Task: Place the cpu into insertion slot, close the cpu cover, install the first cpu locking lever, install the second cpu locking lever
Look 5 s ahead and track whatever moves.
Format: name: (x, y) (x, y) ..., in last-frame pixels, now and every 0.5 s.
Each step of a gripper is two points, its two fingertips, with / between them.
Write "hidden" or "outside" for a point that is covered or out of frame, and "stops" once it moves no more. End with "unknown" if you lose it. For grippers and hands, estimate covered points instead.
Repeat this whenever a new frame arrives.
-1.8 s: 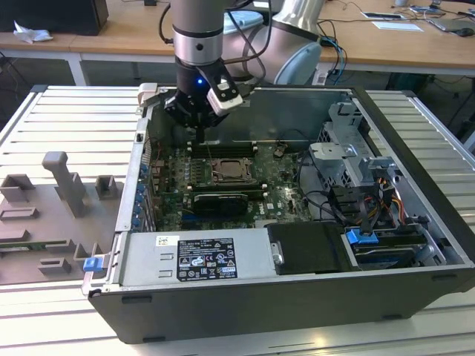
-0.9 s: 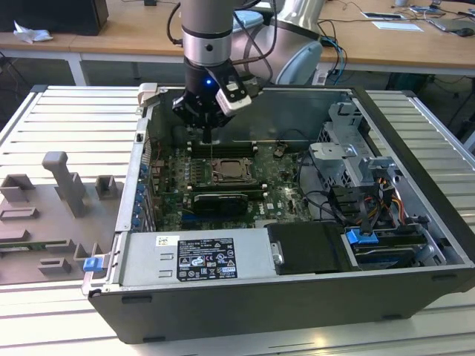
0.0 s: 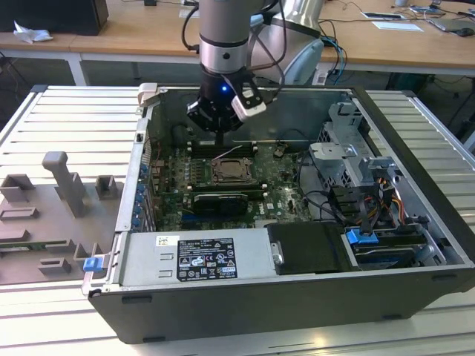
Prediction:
gripper: (219, 146)/(219, 146) (222, 148)/(221, 148) (224, 149)/(224, 149) (225, 149)/(224, 149) (225, 149)/(225, 149) (228, 149)/(228, 149) (230, 148)/(230, 148) (231, 149)/(231, 149) (233, 149)/(233, 149) (235, 151)/(234, 151) (236, 154)/(236, 154)

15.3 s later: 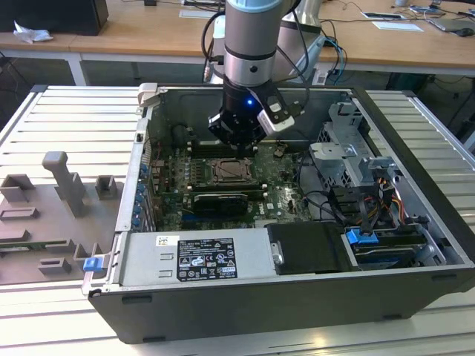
gripper: (240, 158)/(240, 158) (240, 160)/(240, 160) (240, 161)/(240, 161) (241, 164)/(241, 164) (241, 165)/(241, 165) (241, 165)/(241, 165) (242, 167)/(241, 167) stops

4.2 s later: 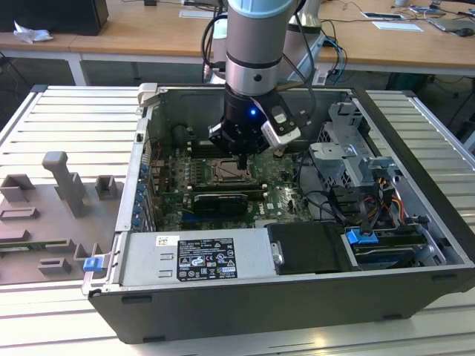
gripper: (242, 168)/(242, 168) (240, 169)/(240, 169) (240, 169)/(239, 169) (239, 169)/(239, 169) (236, 169)/(236, 170) (233, 170)/(233, 170) (231, 170)/(231, 170) (230, 171)/(230, 171) (228, 172)/(228, 172) stops

